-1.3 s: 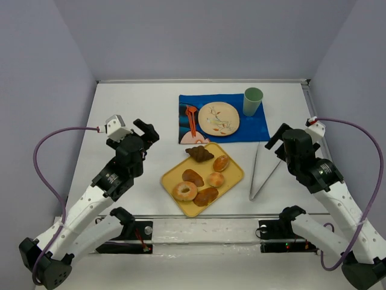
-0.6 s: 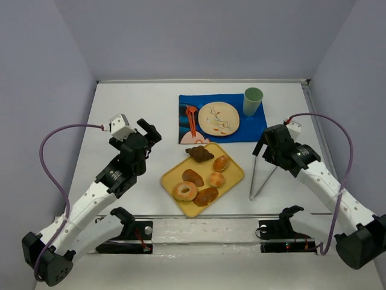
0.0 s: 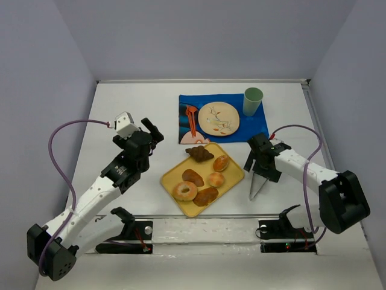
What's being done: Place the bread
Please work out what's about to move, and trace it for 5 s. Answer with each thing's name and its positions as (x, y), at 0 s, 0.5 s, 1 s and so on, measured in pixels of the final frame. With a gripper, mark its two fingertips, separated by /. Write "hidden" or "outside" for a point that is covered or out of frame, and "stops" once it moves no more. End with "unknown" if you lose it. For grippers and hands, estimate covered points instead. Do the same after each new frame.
metal tongs: (263, 172) (258, 169) (252, 165) (246, 164) (243, 169) (239, 172) (237, 170) (236, 157) (235, 138) (235, 126) (227, 136)
oval golden bread roll: (221, 163) (221, 163) (221, 163) (221, 163) (221, 163) (221, 163) (220, 163) (219, 150) (221, 129) (223, 121) (223, 120)
robot's right gripper: (251, 171)/(270, 179) (253, 171)/(262, 175) (264, 168)/(265, 169) (242, 169)/(248, 169) (238, 176)/(248, 176) (235, 175)/(246, 177) (232, 173)/(239, 174) (233, 162)/(239, 163) (232, 136)/(237, 138) (229, 128)/(238, 131) (238, 131)/(246, 130)

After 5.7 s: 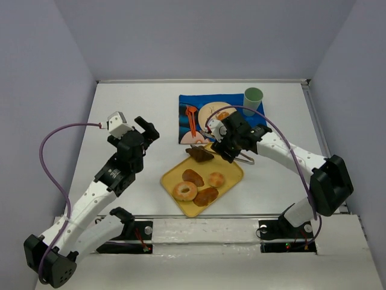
metal tongs: (222, 150) (221, 153) (220, 152) (221, 146) (225, 122) (218, 125) (216, 125) (223, 123) (243, 141) (256, 169) (256, 180)
dark brown croissant: (200, 153) (199, 154) (199, 153) (203, 142) (214, 106) (211, 117) (211, 122) stops
robot's right gripper: (223, 158)/(229, 148) (222, 161)/(228, 150) (220, 160)/(226, 148) (221, 153)/(224, 147) (224, 124)/(231, 122) (215, 127)/(223, 126) (212, 131)/(226, 129) (215, 122)/(228, 120) (237, 136)/(250, 137) (253, 175)/(267, 180) (250, 172)/(270, 181)

